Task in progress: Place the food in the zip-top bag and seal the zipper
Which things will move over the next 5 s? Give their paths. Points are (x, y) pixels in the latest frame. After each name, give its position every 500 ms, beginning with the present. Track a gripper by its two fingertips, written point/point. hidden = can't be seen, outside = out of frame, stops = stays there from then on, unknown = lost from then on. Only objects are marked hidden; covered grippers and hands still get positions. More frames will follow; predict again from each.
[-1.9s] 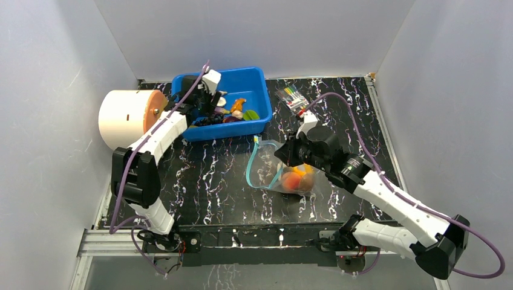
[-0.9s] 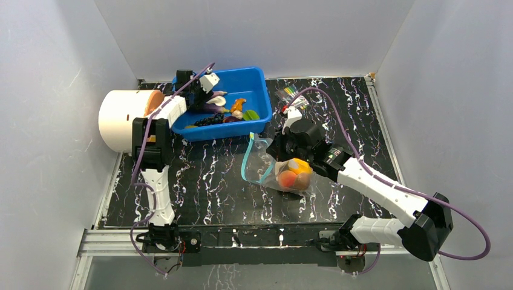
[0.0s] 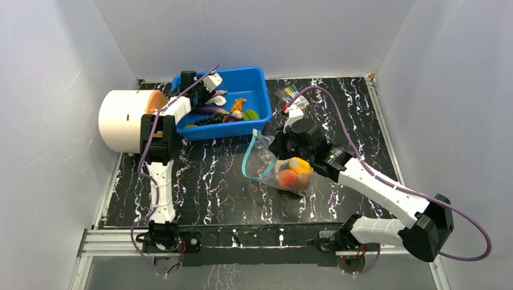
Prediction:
clear zip-top bag with blue zipper: (277, 164) (277, 164) (277, 164) (276, 164) (271, 161) (265, 158) stops
white toy mushroom: (218, 101) (218, 101) (218, 101) (218, 101) (219, 101) (221, 101) (224, 99) (227, 99) (229, 99) stops
robot's left gripper: (198, 90)/(204, 96) (203, 94)/(205, 97) (204, 99)/(205, 99) (208, 95)/(212, 101) (205, 86)/(215, 96) (211, 92)/(221, 99) (216, 99)/(224, 105) (222, 105)/(222, 105) (225, 94)/(225, 94) (219, 90)/(229, 98) (225, 99)/(228, 102)
robot's right gripper: (269, 147)/(269, 147) (269, 147)/(269, 147) (271, 146)/(271, 146) (273, 148)/(273, 148) (272, 146)/(272, 146) (267, 137)/(267, 137) stops

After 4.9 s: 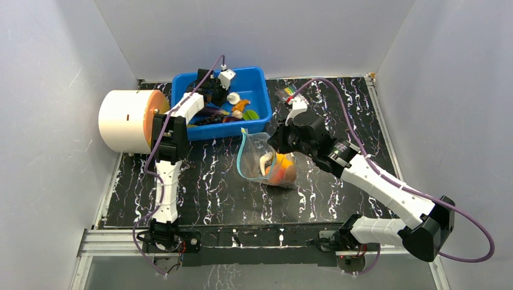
white toy mushroom: (232, 99) (232, 99) (233, 99) (234, 98) (235, 98) (233, 98) (229, 90) (229, 94) (236, 119) (246, 142) (257, 153)
robot's left gripper: (227, 100)/(227, 101) (228, 102)/(228, 102) (226, 86)/(234, 93) (231, 96)/(236, 101) (235, 100)/(235, 100) (232, 100)/(232, 101) (227, 90)/(228, 90) (229, 103)/(230, 104) (235, 132)/(236, 133) (248, 149)/(248, 149) (248, 151)/(255, 155)

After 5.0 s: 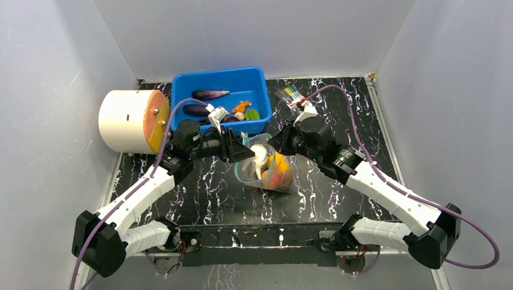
white toy mushroom: (257, 153) (262, 164) (264, 167) (265, 171) (264, 171) (255, 167) (255, 168) (255, 167) (256, 166) (256, 166) (260, 167)
light purple toy eggplant: (210, 95) (210, 95) (210, 95) (210, 95) (210, 95) (210, 95) (210, 95) hidden hidden hidden (221, 86)
robot's left gripper: (250, 152)/(255, 155) (241, 144)/(251, 150) (224, 125)/(238, 133) (205, 102)/(218, 109) (202, 92)/(210, 101) (197, 93)/(203, 102) (201, 92)/(206, 101) (203, 88)/(208, 98) (205, 92)/(208, 98) (206, 90)/(209, 96) (214, 83)/(219, 90)
robot's right gripper: (269, 141)/(269, 141) (268, 142)/(268, 142) (275, 146)/(275, 146) (278, 147)/(278, 147) (276, 143)/(276, 143) (267, 138)/(267, 138) (267, 139)/(267, 139) (268, 138)/(268, 138) (268, 138)/(268, 138) (270, 140)/(270, 140) (278, 142)/(278, 142)

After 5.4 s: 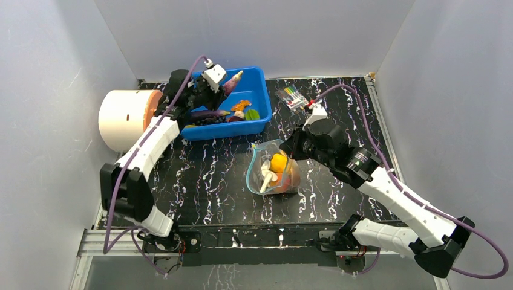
clear zip-top bag with blue zipper: (273, 169) (271, 167) (265, 165) (260, 162) (262, 164) (264, 163) (263, 165) (264, 166) (267, 168) (269, 168) (273, 170)
white toy mushroom: (267, 169) (265, 168) (260, 166) (253, 163) (256, 166) (257, 166) (256, 164) (257, 165) (261, 167) (266, 167) (272, 169)
light purple toy eggplant: (229, 86) (231, 98) (233, 121) (241, 136) (248, 147) (253, 154) (270, 164) (280, 170) (284, 173) (286, 175) (291, 179)
robot's left gripper: (221, 90)/(227, 96) (226, 113)/(231, 118) (234, 132)/(237, 136) (243, 144)/(245, 148) (249, 154)/(251, 159) (251, 158)/(254, 166) (242, 149)/(250, 158) (234, 154)/(243, 162) (245, 161)/(245, 161) (258, 148)/(258, 148) (255, 146)/(259, 150)
robot's right gripper: (281, 146)/(281, 146) (280, 142)/(280, 142) (273, 138)/(273, 138) (270, 136)/(270, 136) (267, 138)/(267, 138) (267, 138)/(267, 138) (271, 139)/(271, 139) (273, 143)/(273, 143) (275, 146)/(275, 146) (277, 151)/(277, 151) (284, 149)/(284, 149)

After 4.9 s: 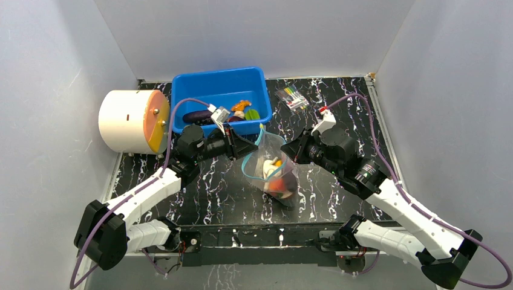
robot's left gripper: (258, 147)/(259, 148) (243, 135)/(256, 143) (230, 120)/(249, 132) (211, 106)/(228, 115) (206, 107)/(218, 117) (208, 109)/(217, 120) (212, 117)/(218, 124) (212, 106)/(215, 110) (207, 102)/(214, 110) (207, 101)/(214, 110) (210, 110)/(216, 116)

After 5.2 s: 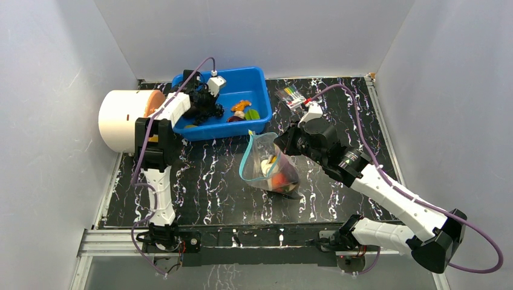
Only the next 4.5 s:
clear zip-top bag with blue zipper: (269, 164) (270, 165) (270, 165) (266, 164) (262, 164) stops
white toy mushroom: (266, 165) (267, 166) (267, 167) (263, 166) (260, 165) (257, 164) (256, 164) (256, 164) (256, 164) hidden
light purple toy eggplant: (289, 170) (289, 171) (289, 171) (286, 170) (281, 169) (279, 169) stops
dark toy grape bunch: (210, 114) (214, 106) (218, 99) (220, 104) (222, 111) (225, 119) (236, 136) (244, 149) (249, 154) (254, 159)
robot's left gripper: (214, 110)/(215, 110) (216, 97)/(217, 97) (217, 95)/(218, 95) (217, 88)/(217, 88) (219, 107)/(219, 107) (227, 122)/(227, 122) (240, 135)/(240, 135) (245, 147)/(245, 147) (246, 153)/(247, 153) (240, 149)/(246, 157)
robot's right gripper: (275, 140)/(275, 140) (277, 142)/(277, 142) (278, 142)/(278, 142) (276, 143)/(276, 143) (267, 141)/(267, 141) (264, 138)/(264, 138) stops

